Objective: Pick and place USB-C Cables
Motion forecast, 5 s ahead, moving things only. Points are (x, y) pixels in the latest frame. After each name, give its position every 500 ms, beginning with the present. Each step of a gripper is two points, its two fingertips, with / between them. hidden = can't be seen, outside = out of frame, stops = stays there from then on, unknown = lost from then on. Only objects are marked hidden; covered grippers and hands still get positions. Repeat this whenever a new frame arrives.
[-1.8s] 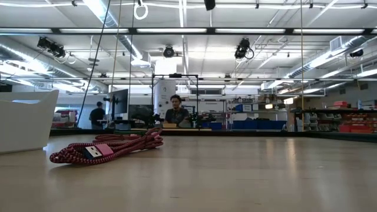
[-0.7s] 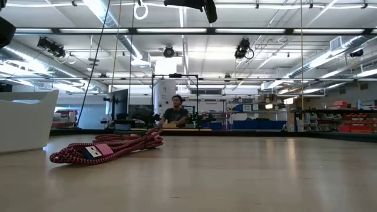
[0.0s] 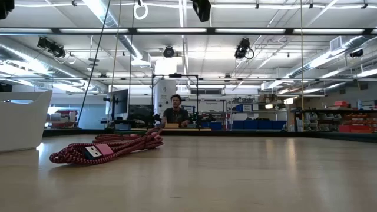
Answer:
pink and black braided cable: (106, 148) (106, 148) (106, 148) (106, 148) (106, 148) (114, 129) (80, 85) (18, 24) hidden hidden hidden
robot's left gripper: outside outside outside (113, 47)/(121, 37) (118, 134)/(143, 122) (154, 147)/(161, 145) (169, 24)/(171, 22) (31, 15)/(34, 13) outside outside outside
robot's right gripper: outside (164, 10)/(161, 25) (132, 107)/(129, 112) (212, 61)/(215, 69) (265, 22)/(268, 34) (269, 29)/(271, 40) (274, 30)/(276, 39) (264, 44)/(268, 48) (260, 54)/(265, 58) (259, 53)/(263, 57) (258, 52)/(262, 56)

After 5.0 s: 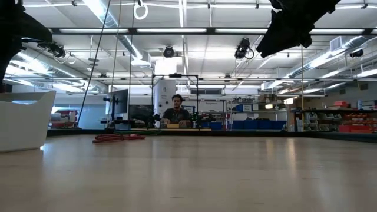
dark green cable: (137, 132) (137, 132) (137, 132) (137, 132) (137, 132) (135, 129) (119, 105) (65, 35) (15, 44) hidden hidden
robot's left gripper: outside outside (113, 55)/(122, 52) (117, 99)/(128, 100) (127, 121)/(135, 123) (126, 133)/(130, 134) (127, 105)/(127, 105) (74, 30)/(75, 29) outside outside outside
robot's right gripper: (258, 52)/(262, 56) (259, 52)/(263, 57) (259, 52)/(262, 57) (267, 30)/(269, 42) (276, 14)/(281, 30) (256, 7)/(262, 22) (248, 25)/(253, 36) (246, 45)/(247, 52) (238, 45)/(239, 52) (228, 39)/(231, 46) (229, 37)/(231, 45)

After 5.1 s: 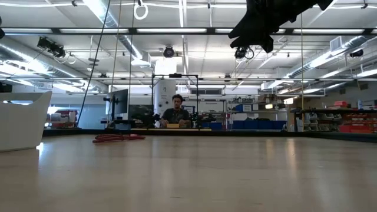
red cable: (118, 138) (118, 138) (118, 138) (118, 138) (110, 122) (79, 64) (51, 11) hidden hidden hidden hidden
robot's left gripper: outside outside (105, 56)/(118, 51) (114, 125)/(131, 121) (116, 139)/(123, 138) (142, 77)/(142, 77) outside outside outside outside outside
robot's right gripper: (229, 38)/(231, 46) (229, 37)/(231, 46) (225, 17)/(227, 27) outside/(241, 0) outside/(241, 7) outside/(241, 8) (238, 13)/(241, 21) (238, 17)/(242, 25) (237, 14)/(240, 23) (238, 11)/(240, 20) outside/(295, 5)

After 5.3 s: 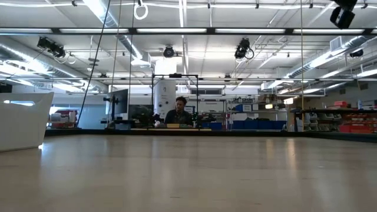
robot's left gripper: outside outside outside outside (113, 19)/(120, 12) (113, 33)/(110, 21) (104, 32)/(95, 21) (101, 57)/(93, 47) (96, 56)/(88, 47) (90, 50)/(80, 41) (90, 38)/(80, 31)
robot's right gripper: outside (308, 3)/(308, 4) (297, 22)/(296, 22) (291, 59)/(291, 59) stops

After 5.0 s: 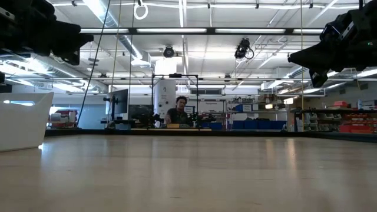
robot's left gripper: (90, 38)/(80, 31) (90, 42)/(81, 36) (91, 39)/(83, 32) (87, 45)/(87, 45) (89, 40)/(87, 39) stops
robot's right gripper: (290, 59)/(289, 61) (290, 59)/(289, 60) (290, 59)/(289, 60) (290, 59)/(289, 60) (290, 59)/(289, 61) (307, 42)/(306, 43) (313, 50)/(313, 50) (301, 50)/(301, 50) stops

